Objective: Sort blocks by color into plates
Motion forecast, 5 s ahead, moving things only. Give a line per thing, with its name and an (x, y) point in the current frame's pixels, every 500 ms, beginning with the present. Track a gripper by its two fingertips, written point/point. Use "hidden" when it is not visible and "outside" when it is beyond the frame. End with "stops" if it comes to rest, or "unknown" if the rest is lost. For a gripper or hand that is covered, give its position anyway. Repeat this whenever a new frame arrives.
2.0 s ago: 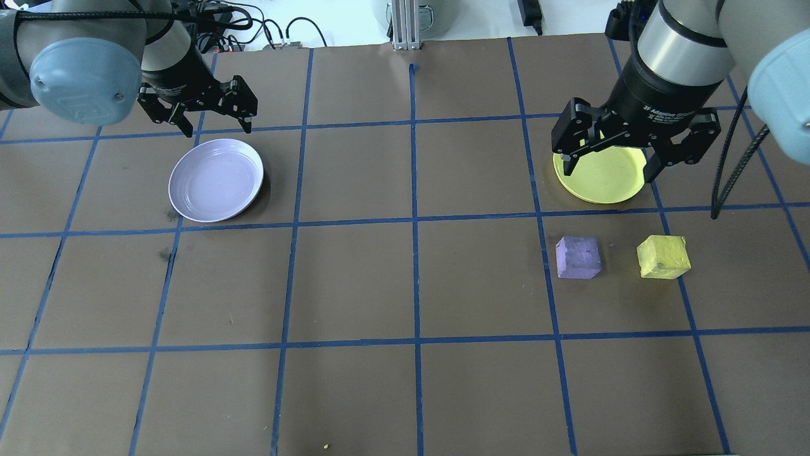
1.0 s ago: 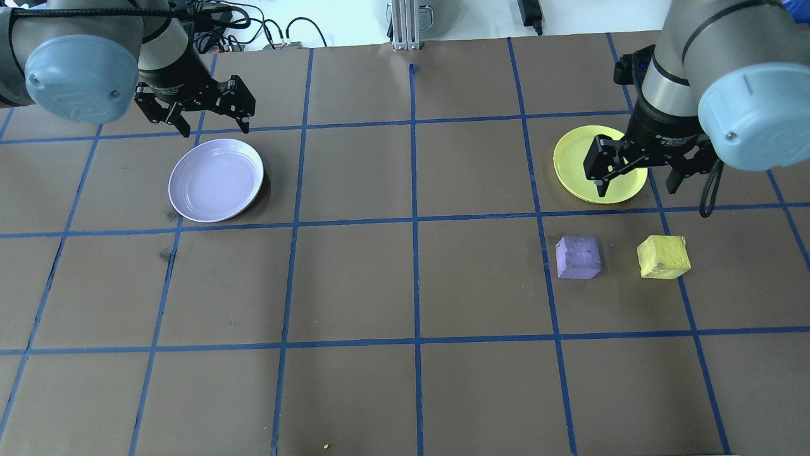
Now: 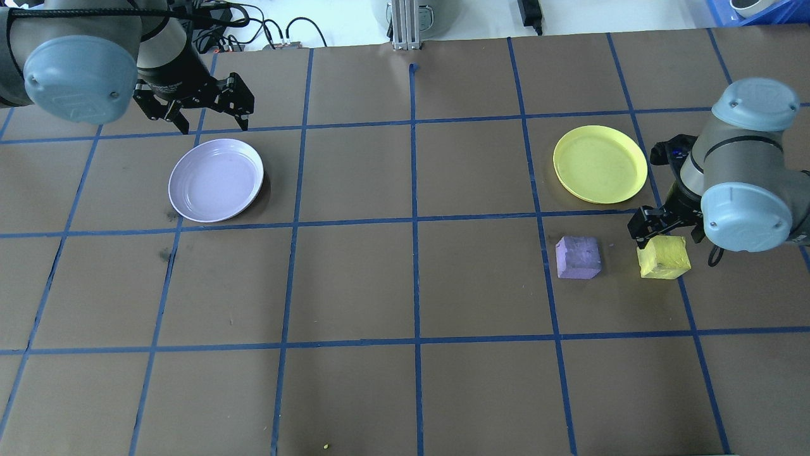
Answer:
yellow foam block: (663, 257) (663, 257) (667, 238) (658, 185) (612, 169) (609, 175) (609, 175) hidden hidden hidden hidden
purple foam block: (578, 257) (578, 257) (578, 257) (578, 257) (578, 257) (578, 257) (578, 257) (577, 257) (569, 255) (522, 250) (430, 258)
robot's right gripper: (642, 245)/(693, 240) (655, 265)/(659, 264) (671, 228)/(675, 228) (630, 171)/(638, 171) (590, 170)/(637, 167) (584, 160)/(631, 159) (556, 197)/(606, 199) (557, 247)/(596, 248) (572, 257)/(576, 257) (517, 247)/(521, 248) (428, 255)/(432, 256)

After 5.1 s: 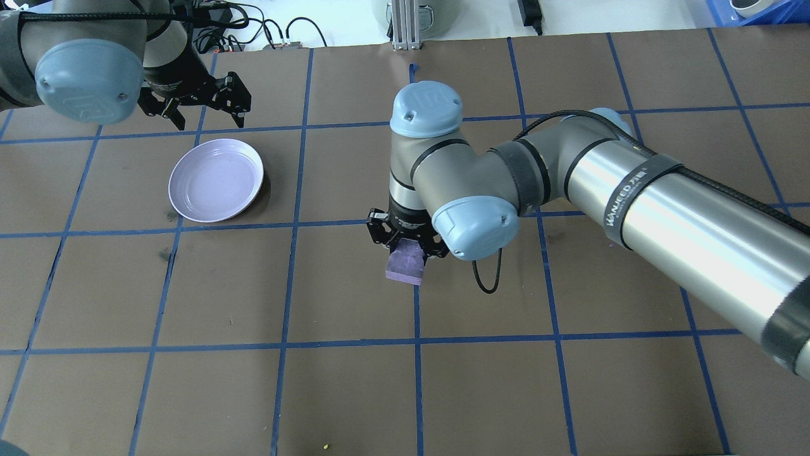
purple foam block: (406, 262) (376, 265) (370, 277) (370, 277) (370, 277) (370, 277) (370, 277) (370, 277) (370, 277) (366, 278) (353, 266)
robot's left gripper: (184, 125)/(240, 123) (188, 130)/(242, 128) (191, 135)/(245, 133) (201, 136)/(256, 134) (271, 176)/(323, 179) (317, 223)/(368, 227) (329, 260)/(379, 266) (341, 270)/(390, 278) (350, 278)/(387, 284) (369, 286)/(369, 286) (360, 278)/(360, 278)
robot's right gripper: (406, 259)/(416, 261) (348, 262)/(395, 271) (344, 242)/(392, 252) (426, 180)/(482, 180) (516, 158)/(588, 152) (531, 156)/(607, 149) (528, 169)/(601, 163) (527, 149)/(600, 143) (522, 154)/(593, 148) (522, 161)/(591, 152) (522, 162)/(591, 154)

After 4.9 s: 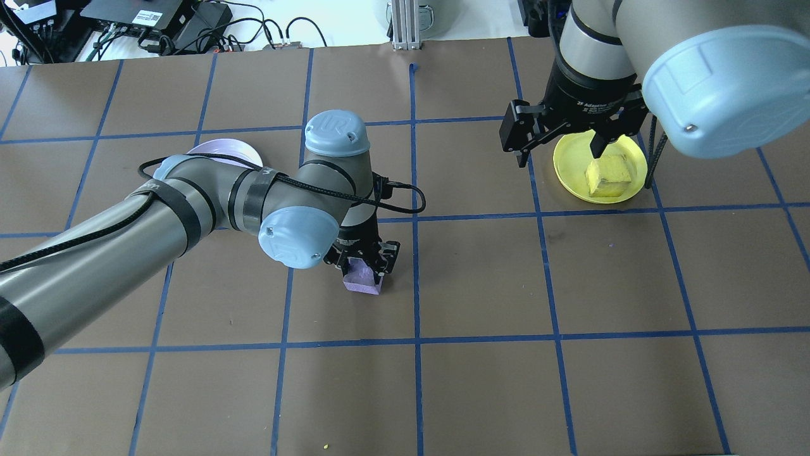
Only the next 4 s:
purple foam block: (363, 274) (320, 238) (268, 196) (202, 157) (201, 165) (196, 189) stops
robot's left gripper: (365, 280)/(365, 280) (314, 238)/(314, 238) (224, 170)/(224, 170) (180, 153)/(209, 162) (173, 152)/(213, 164) (178, 147)/(223, 153) (193, 123)/(246, 125) (225, 120)/(277, 116) (219, 116)/(272, 111)
robot's right gripper: (522, 162)/(591, 153) (525, 161)/(593, 152) (530, 159)/(598, 151) (537, 159)/(605, 149) stops

